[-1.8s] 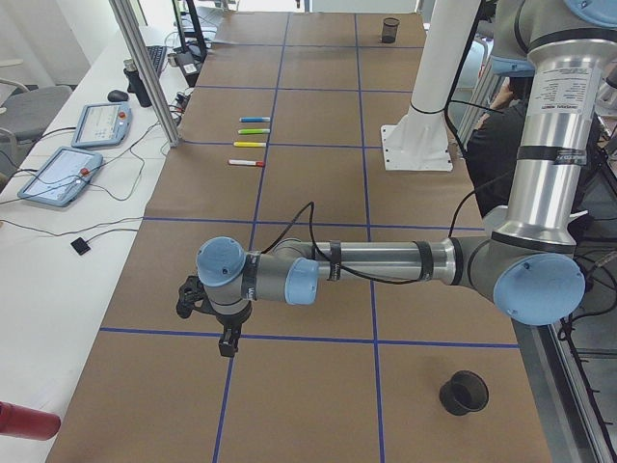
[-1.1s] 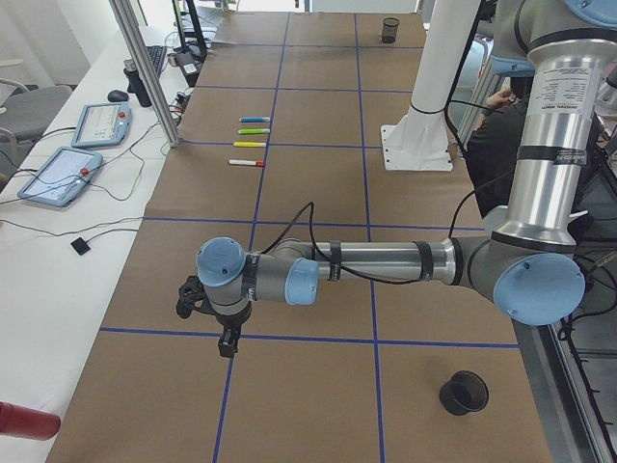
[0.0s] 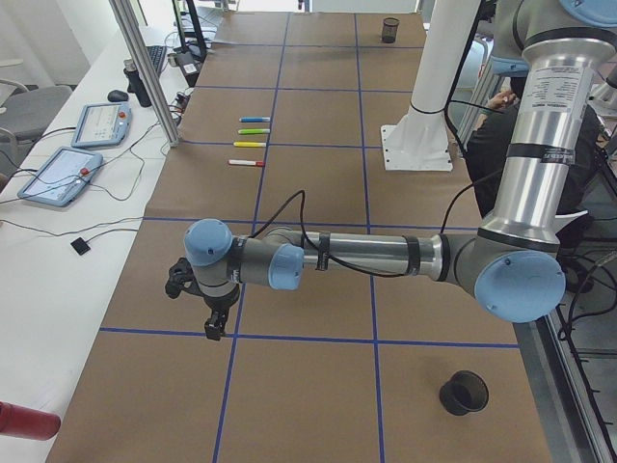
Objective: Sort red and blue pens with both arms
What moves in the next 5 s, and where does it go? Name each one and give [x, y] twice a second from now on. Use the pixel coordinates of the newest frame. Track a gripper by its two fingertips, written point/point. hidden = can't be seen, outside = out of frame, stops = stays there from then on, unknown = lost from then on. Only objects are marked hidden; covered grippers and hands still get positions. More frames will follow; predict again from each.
white pen with red cap: [246, 163] hidden hidden [246, 163] [246, 163] [246, 163] [246, 163] [246, 163] [246, 163] [241, 163] [230, 162]
robot's left gripper: [221, 333]/[234, 300] [204, 296]/[220, 267] [200, 238]/[215, 214] [213, 180]/[222, 161] [233, 160]/[240, 143] [247, 162]/[252, 146] [250, 167]/[254, 153] [252, 170]/[256, 156] [254, 170]/[257, 159] [255, 168]/[257, 163] [247, 163]/[248, 161]
robot's right gripper: [301, 12]/[302, 5] [295, 19]/[295, 11] [288, 27]/[288, 19] [285, 34]/[286, 27] [282, 48]/[283, 40] [281, 51]/[281, 43] stops

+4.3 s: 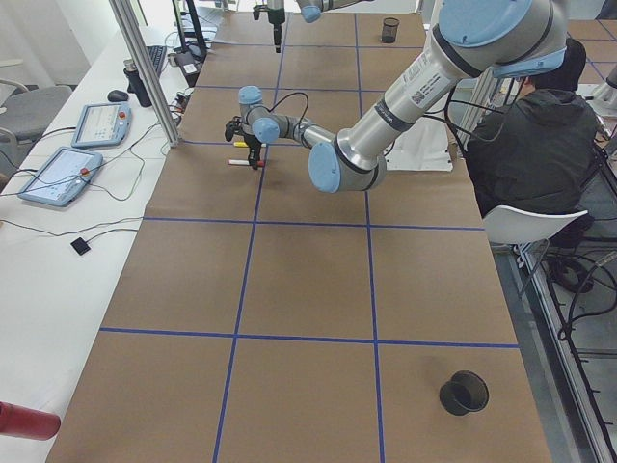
white pen with red cap: [246, 163] [235, 162] [225, 161] [212, 169] [203, 175] stops
robot's left gripper: [255, 169]/[257, 161] [254, 166]/[255, 163] [237, 164]/[237, 161] [220, 173]/[221, 170] [213, 179]/[214, 176] stops
robot's right gripper: [279, 54]/[279, 46] [279, 54]/[279, 46] [275, 57]/[276, 49] [270, 78]/[272, 68] [264, 96]/[266, 86] [260, 110]/[261, 98] [261, 120]/[262, 107] [263, 122]/[263, 112] [261, 124]/[261, 115] stops

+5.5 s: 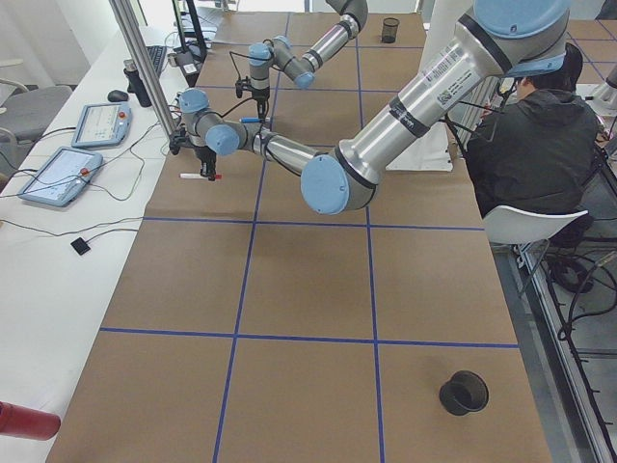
white pen with red cap: [201, 176] [198, 178] [195, 182] [185, 205] [175, 227] [166, 251] [199, 290] [232, 330] [258, 351] [266, 328] [274, 304]
blue pen: [255, 120] [247, 110] [241, 99] [252, 80] [263, 61] [275, 43] [299, 28] [323, 13] [345, 3] [363, 2] [381, 2]
robot's left gripper: [212, 180]/[213, 177] [212, 181]/[213, 177] [207, 186]/[208, 183] [192, 205]/[194, 201] [184, 228]/[187, 224] [177, 259]/[180, 255] [187, 323]/[190, 317] [248, 370]/[251, 364] [278, 356]/[280, 349] [289, 325]/[291, 319] [292, 308]/[294, 302]
robot's right gripper: [262, 122]/[262, 120] [255, 116]/[255, 113] [249, 102]/[249, 100] [255, 83]/[255, 81] [268, 65]/[267, 62] [284, 43]/[282, 40] [299, 22]/[298, 19] [329, 10]/[328, 8] outside outside outside

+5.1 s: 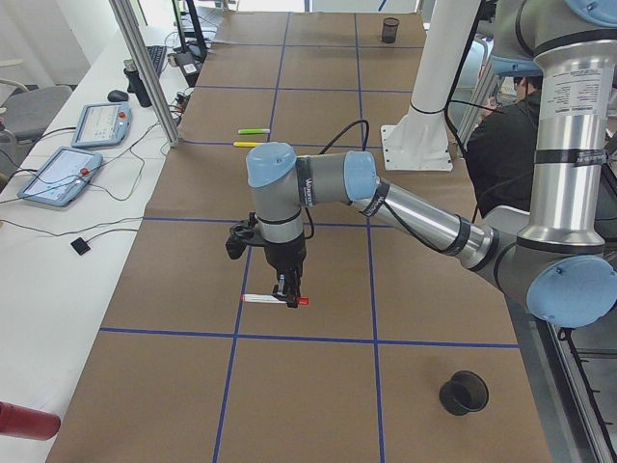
white pen with red cap: [276, 300] [276, 297] [276, 295] [276, 294] [276, 295] [277, 297] [281, 302] [328, 332] [376, 363] hidden hidden
blue pen: [384, 2] [387, 5] [390, 9] [390, 19] [389, 30] stops
robot's left gripper: [293, 307]/[295, 301] [293, 304]/[295, 298] [293, 302]/[295, 296] [292, 302]/[294, 296] [292, 302]/[294, 296] [292, 302]/[294, 296] [299, 309]/[301, 303] [330, 339]/[330, 332] [395, 358]/[392, 351] [455, 357]/[450, 351] [486, 358]/[479, 353]
robot's right gripper: outside [392, 5]/[393, 4] [395, 7]/[396, 6] [396, 10]/[397, 9] [392, 15]/[395, 12] [376, 18]/[382, 11] [357, 22]/[361, 13] [333, 15]/[338, 7] [321, 9]/[325, 1] [316, 6]/outside [317, 6]/outside

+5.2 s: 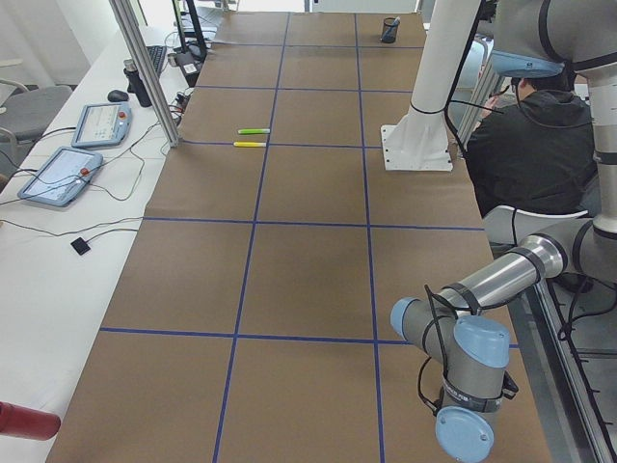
robot's left gripper: [490, 358]/[483, 353] [486, 357]/[479, 353] [488, 362]/[481, 358] [490, 367]/[481, 362] [479, 381]/[448, 362] [426, 391]/[396, 358] [357, 402]/[344, 357] [305, 387]/[306, 342] [277, 356]/[284, 317] [267, 338]/[272, 302] [264, 337]/[270, 301]
robot's right gripper: [317, 6]/outside [317, 5]/outside [317, 5]/outside [317, 5]/outside [316, 4]/outside [314, 2]/outside [311, 2]/outside [311, 5]/outside [309, 10]/[310, 3] [304, 13]/[306, 7] [303, 14]/[305, 7]

